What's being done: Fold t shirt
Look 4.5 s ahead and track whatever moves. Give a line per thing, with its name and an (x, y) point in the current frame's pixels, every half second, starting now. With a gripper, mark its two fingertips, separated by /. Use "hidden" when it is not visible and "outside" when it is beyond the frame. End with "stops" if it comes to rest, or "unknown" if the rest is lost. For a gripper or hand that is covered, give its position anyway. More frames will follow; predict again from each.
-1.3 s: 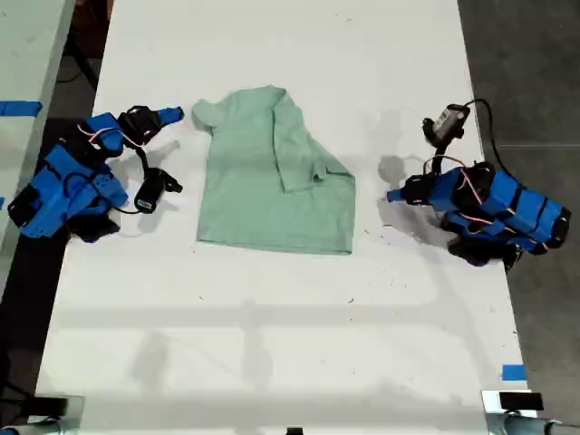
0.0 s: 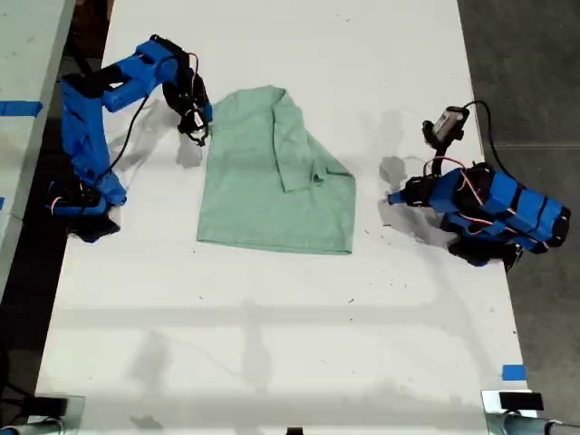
robot's left gripper: (202, 107)/(212, 106) (206, 93)/(206, 92) (282, 137)/(291, 142) (235, 67)/(235, 67) (195, 118)/(195, 118) (192, 123)/(192, 123) stops

